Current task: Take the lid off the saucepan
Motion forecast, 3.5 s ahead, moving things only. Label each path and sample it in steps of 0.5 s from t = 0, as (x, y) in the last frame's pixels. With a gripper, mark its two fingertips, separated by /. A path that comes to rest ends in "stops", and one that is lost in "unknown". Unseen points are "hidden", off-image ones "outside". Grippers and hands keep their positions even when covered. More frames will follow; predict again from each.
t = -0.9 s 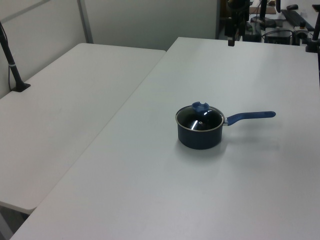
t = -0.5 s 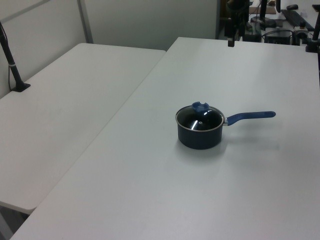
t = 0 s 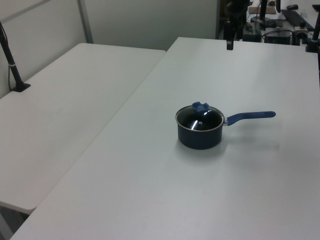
glass lid with blue knob: (200, 117) (200, 117) (200, 117) (200, 117) (199, 116) (202, 101) (218, 90) (220, 97)
gripper: (239, 40)/(230, 50) (222, 68)/(217, 80) (205, 97)/(200, 110) (204, 104)/(199, 114) (202, 108)/(199, 115) (206, 92)/(203, 99) (221, 80)/(218, 87) (224, 92)/(222, 99)

